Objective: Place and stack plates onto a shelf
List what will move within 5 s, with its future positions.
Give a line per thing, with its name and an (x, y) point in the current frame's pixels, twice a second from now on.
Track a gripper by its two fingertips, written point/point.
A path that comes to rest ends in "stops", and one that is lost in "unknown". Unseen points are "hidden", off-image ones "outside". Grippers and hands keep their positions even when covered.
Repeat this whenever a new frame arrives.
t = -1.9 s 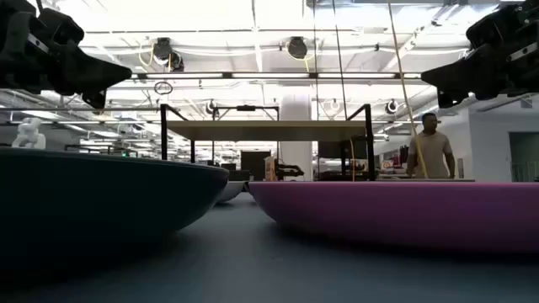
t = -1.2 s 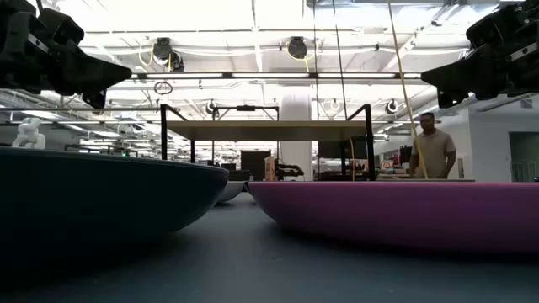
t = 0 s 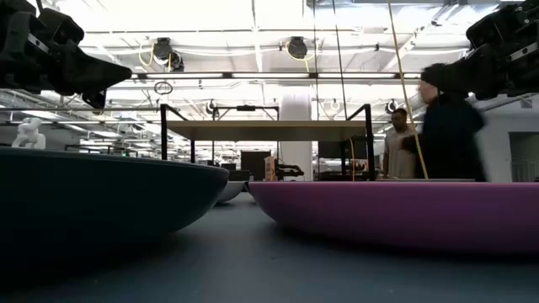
robot's right gripper: (427, 87)/(427, 87) (427, 87)/(427, 87) (427, 87)/(427, 87) (427, 87)/(427, 87) (427, 87)/(427, 87) (427, 87)/(427, 87) (427, 87)/(427, 87) (420, 93)/(420, 93) (409, 57)/(409, 57) (388, 2)/(388, 2) outside

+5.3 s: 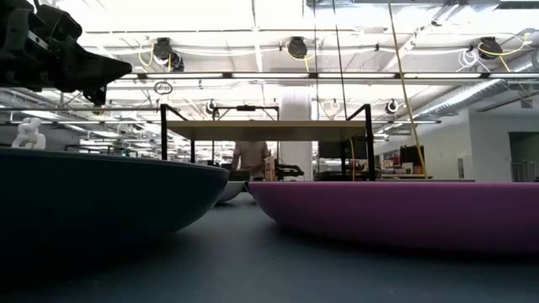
robot's left gripper: (129, 68)/(128, 67) (129, 67)/(128, 66) (126, 25)/(126, 24) outside outside (180, 13)/(179, 13) (186, 7)/(186, 7) (190, 0)/outside outside stops
robot's right gripper: outside outside outside (373, 21)/(373, 21) (390, 73)/(390, 73) (394, 95)/(394, 95) (398, 116)/(394, 118) (398, 152)/(381, 152) (402, 160)/(381, 157) (404, 174)/(379, 165) (397, 189)/(374, 177)

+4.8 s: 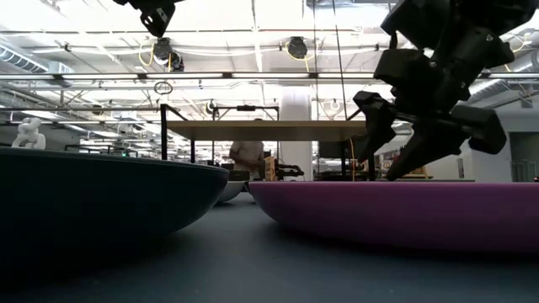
black plate: (312, 192) (313, 192) (315, 192) (319, 185) (321, 161) (321, 126) (308, 85) (303, 52) (298, 32) (304, 49) (300, 82)
robot's right gripper: (392, 174)/(366, 161) (388, 199)/(369, 188) (377, 194)/(376, 193) (380, 193)/(380, 192) (374, 163)/(374, 163) (369, 134)/(369, 134) (354, 86)/(354, 86) (339, 49)/(339, 49) (313, 26)/(313, 26) (308, 42)/(308, 42) (302, 84)/(302, 84)

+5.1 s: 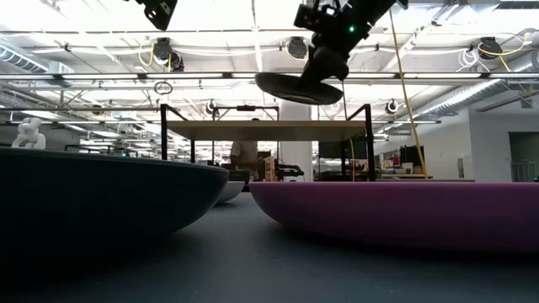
black plate: (299, 88) (306, 103) (308, 109) (311, 112) (314, 113) stops
robot's left gripper: outside outside outside outside outside outside outside (194, 57)/(191, 51) (168, 128)/(158, 120) (133, 163)/(117, 161) (119, 176)/(100, 178)
robot's right gripper: (302, 88)/(302, 88) (311, 104)/(311, 104) (312, 108)/(312, 108) (315, 111)/(315, 111) (317, 112)/(317, 112) (313, 103)/(313, 99) (323, 33)/(321, 38) (368, 8)/(357, 16) (370, 1)/(359, 10) (374, 9)/(363, 17) (374, 8)/(362, 16)

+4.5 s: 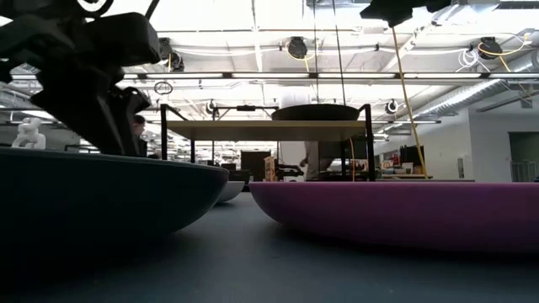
white plate: (179, 192) (176, 192) (173, 192) (175, 190) (203, 157) (232, 90) (247, 40) (248, 29) (249, 39) (233, 59) (230, 86)
robot's left gripper: (133, 163)/(117, 161) (119, 176)/(100, 178) (113, 207)/(98, 212) (123, 197)/(120, 199) (155, 156)/(153, 156) (195, 73)/(194, 73) (215, 11)/(214, 11) (234, 18)/(233, 18) (243, 21)/(243, 21) (239, 41)/(239, 41) (239, 74)/(239, 74)
robot's right gripper: (374, 9)/(363, 17) (374, 8)/(362, 16) (377, 20)/(365, 27) (377, 20)/(365, 27) (380, 25)/(368, 32) (389, 40)/(376, 46) (391, 43)/(378, 48) (391, 44)/(378, 49) (392, 45)/(380, 51) (396, 50)/(384, 57) (396, 50)/(384, 57)

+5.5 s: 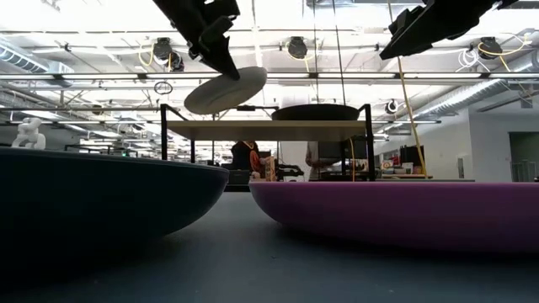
white plate: (226, 91) (224, 100) (223, 108) (222, 114) stops
robot's left gripper: (238, 77)/(238, 77) (232, 97)/(233, 97) (233, 98)/(233, 98) (240, 100)/(240, 100) (238, 71)/(239, 71) (235, 32)/(236, 30) (197, 15)/(194, 11) outside outside outside outside
robot's right gripper: (396, 50)/(384, 57) (398, 48)/(386, 56) (397, 47)/(385, 55) (397, 47)/(385, 55) (399, 46)/(386, 54) (397, 48)/(387, 58) (443, 79)/(434, 91) (511, 134)/(495, 137) (512, 135)/(492, 135) (516, 172)/(500, 169) (484, 189)/(473, 183)

